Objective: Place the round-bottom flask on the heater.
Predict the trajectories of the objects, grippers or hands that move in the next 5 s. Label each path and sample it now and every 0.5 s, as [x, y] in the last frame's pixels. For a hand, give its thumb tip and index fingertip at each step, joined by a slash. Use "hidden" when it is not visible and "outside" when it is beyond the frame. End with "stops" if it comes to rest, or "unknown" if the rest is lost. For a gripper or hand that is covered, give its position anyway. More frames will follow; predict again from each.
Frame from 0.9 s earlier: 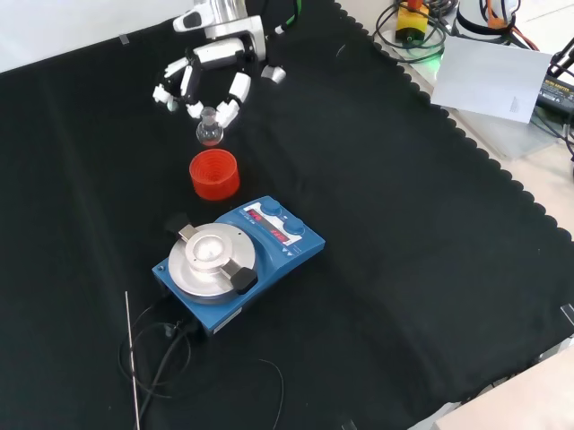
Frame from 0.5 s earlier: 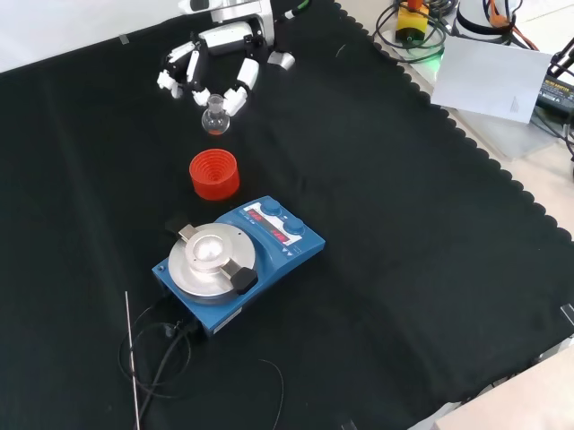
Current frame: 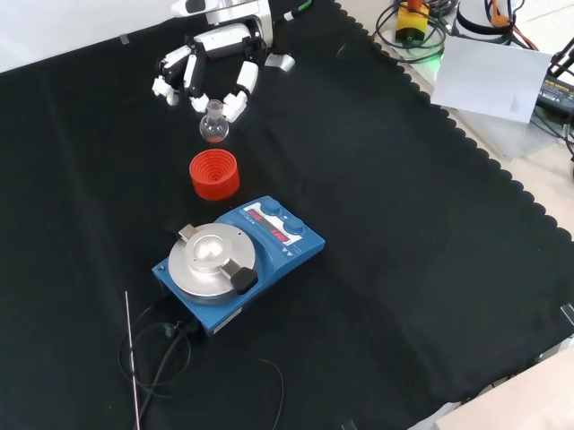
round-bottom glass flask: [214, 124] [211, 141] [211, 164] [213, 189] [215, 214] [208, 229] [206, 235] [206, 236] stops
white robot hand: [225, 114]/[205, 108] [223, 132]/[202, 126] [224, 155]/[202, 151] [226, 180]/[203, 178] [228, 205]/[203, 205] [222, 218]/[195, 218] [220, 223]/[193, 225] [219, 224]/[193, 226] [219, 224]/[193, 226] [218, 224]/[192, 226] [216, 226]/[189, 230]

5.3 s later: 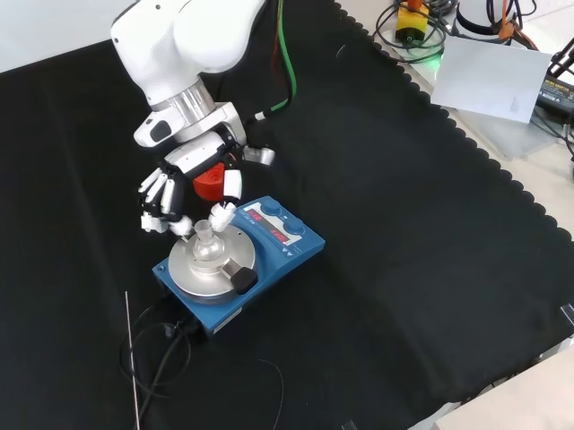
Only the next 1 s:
white robot hand: [215, 227]/[187, 232] [220, 219]/[154, 222] [226, 202]/[161, 202]

